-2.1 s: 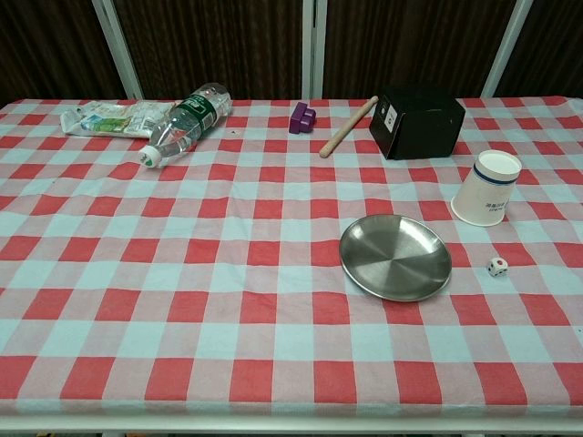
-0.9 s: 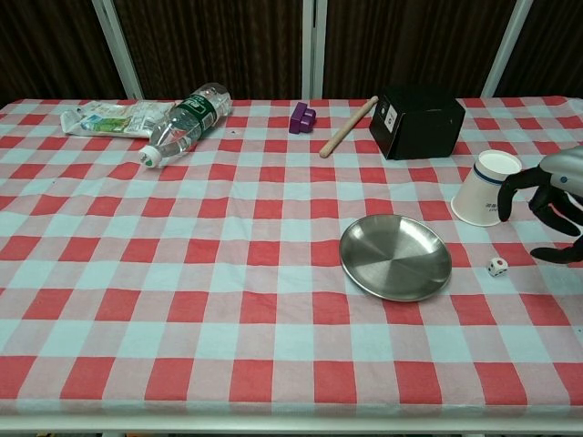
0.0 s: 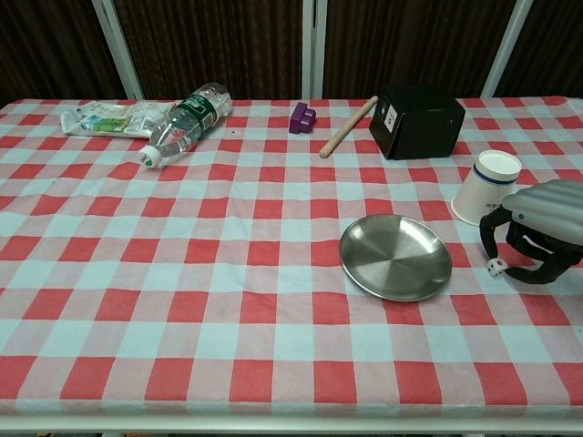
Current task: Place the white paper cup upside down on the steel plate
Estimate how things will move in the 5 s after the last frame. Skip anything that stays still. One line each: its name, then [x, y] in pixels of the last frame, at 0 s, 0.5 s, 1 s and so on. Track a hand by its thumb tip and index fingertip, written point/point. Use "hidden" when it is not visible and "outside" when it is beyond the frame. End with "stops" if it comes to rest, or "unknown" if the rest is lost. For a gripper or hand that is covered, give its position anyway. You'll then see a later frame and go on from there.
white die: [496, 267] [488, 249] [423, 236] [404, 244] [408, 244] [408, 244] [408, 244] [408, 244] hidden hidden hidden
white paper cup: [486, 188] [486, 188] [486, 188] [486, 188] [486, 188] [485, 188] [476, 186] [432, 196] [407, 225] [404, 240] [401, 238]
five-fingered robot hand: [507, 271]/[493, 258] [498, 253]/[485, 240] [432, 244]/[414, 225] [439, 223]/[414, 188] [495, 159]/[475, 104] [509, 187]/[486, 132] [490, 184]/[473, 148] [451, 195]/[427, 153] [425, 226]/[397, 187] [422, 242]/[391, 203] [419, 239]/[388, 200]

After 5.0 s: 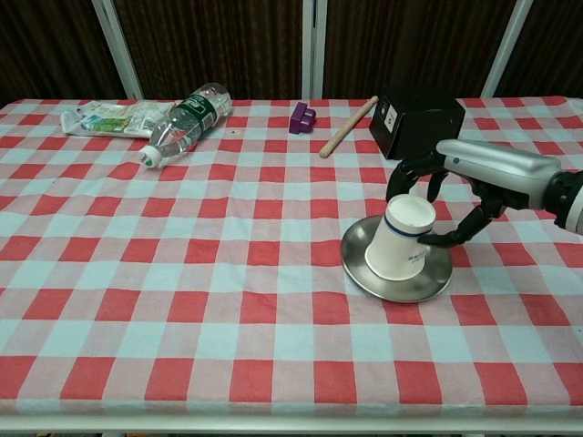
white paper cup: [401, 238] [395, 246] [396, 248] [394, 245] [394, 244] [394, 246] [396, 250] [395, 256] [394, 256] [394, 252] [396, 225]
round steel plate: [396, 259] [396, 257] [396, 257] [395, 256] [396, 257] [397, 260] [398, 264] [399, 269] [398, 265] [396, 272] [398, 268]
five-fingered robot hand: [419, 239]/[388, 200] [414, 249]/[381, 209] [415, 251]/[381, 211] [412, 248]/[379, 209] [414, 246]/[381, 207] [414, 249]/[381, 209] [417, 253]/[382, 213] [416, 259]/[380, 219] [414, 259]/[379, 219] [414, 255]/[380, 216] [418, 228]/[385, 186]

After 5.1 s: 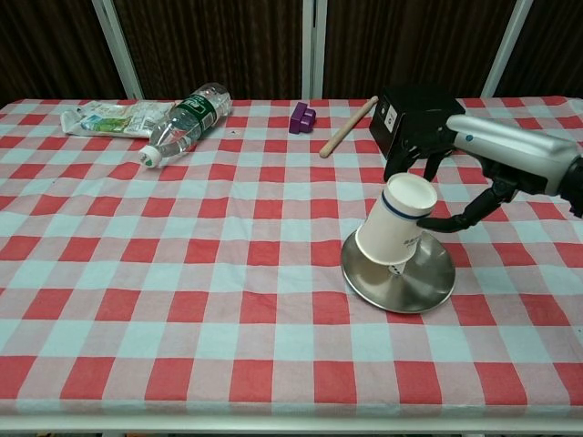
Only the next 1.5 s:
white paper cup: [396, 219] [420, 210] [444, 201] [463, 193]
robot's right hand: [409, 197] [470, 157] [486, 144] unknown

